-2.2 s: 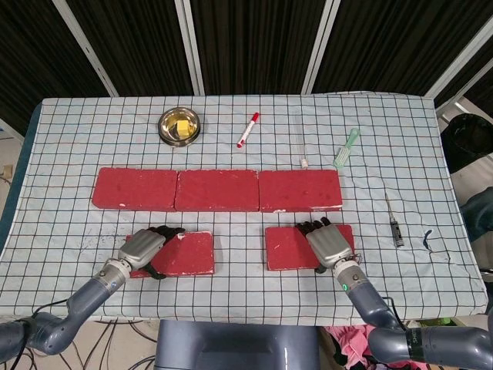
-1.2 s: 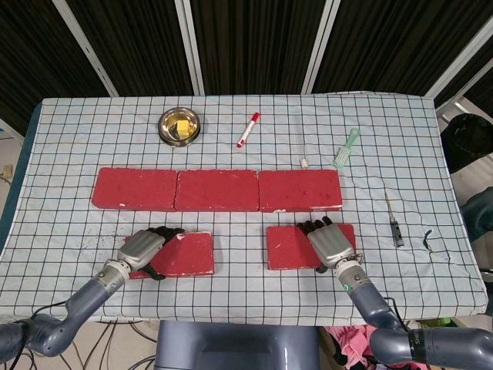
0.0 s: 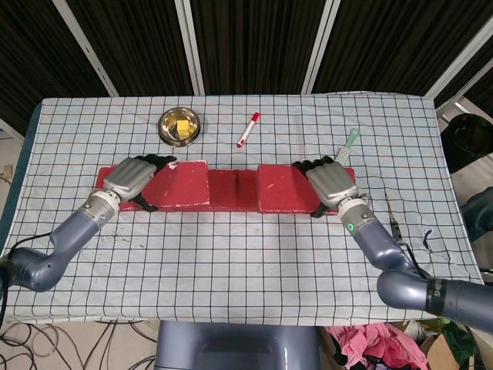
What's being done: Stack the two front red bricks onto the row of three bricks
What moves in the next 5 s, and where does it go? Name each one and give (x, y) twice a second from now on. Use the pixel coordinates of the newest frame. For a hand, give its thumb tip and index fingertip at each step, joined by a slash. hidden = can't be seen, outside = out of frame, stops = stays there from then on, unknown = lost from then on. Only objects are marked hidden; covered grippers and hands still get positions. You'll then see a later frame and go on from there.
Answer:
red brick: (160, 186) (154, 170) (161, 176) (169, 182) (177, 183) stops
red brick: (307, 189) (283, 183) (278, 183) (272, 184) stops
left robot hand: (157, 209)/(176, 159) (151, 192)/(169, 144) (158, 197)/(176, 150) (164, 201)/(183, 157) (173, 202)/(193, 158) (177, 203)/(197, 160) stops
right robot hand: (311, 215)/(293, 164) (286, 206)/(270, 160) (282, 203)/(265, 160) (277, 205)/(259, 161) stops

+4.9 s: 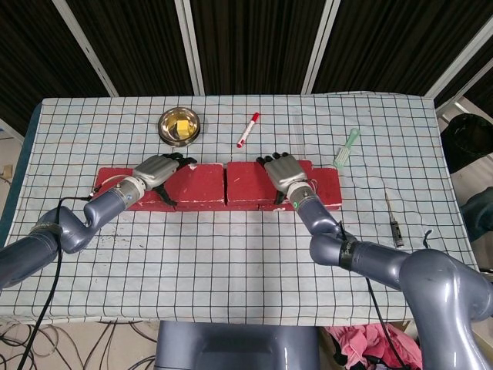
right robot hand: (275, 203)/(257, 160) (275, 202)/(257, 158) (274, 201)/(257, 155) (278, 200)/(262, 153) (283, 195)/(267, 145) (287, 193)/(272, 144) (288, 193)/(273, 144) (289, 193)/(276, 144) (291, 193)/(277, 144) stops

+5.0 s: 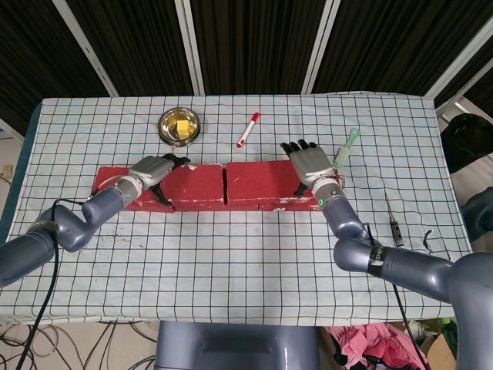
left robot hand: (171, 203)/(190, 160) (170, 203)/(190, 160) (161, 200)/(183, 153) (121, 203)/(144, 157) (102, 221)/(121, 176) (114, 227)/(132, 182) (117, 228)/(135, 183) (119, 229)/(137, 184) (119, 229)/(138, 184) (116, 228)/(135, 181) (98, 229)/(111, 177)
right robot hand: (294, 194)/(280, 144) (296, 194)/(282, 145) (298, 193)/(286, 143) (306, 193)/(296, 141) (311, 192)/(302, 140) (313, 191)/(304, 139) (315, 191)/(307, 139) (318, 191)/(310, 138) (320, 190)/(313, 138) (324, 190)/(318, 137) (368, 199)/(370, 141)

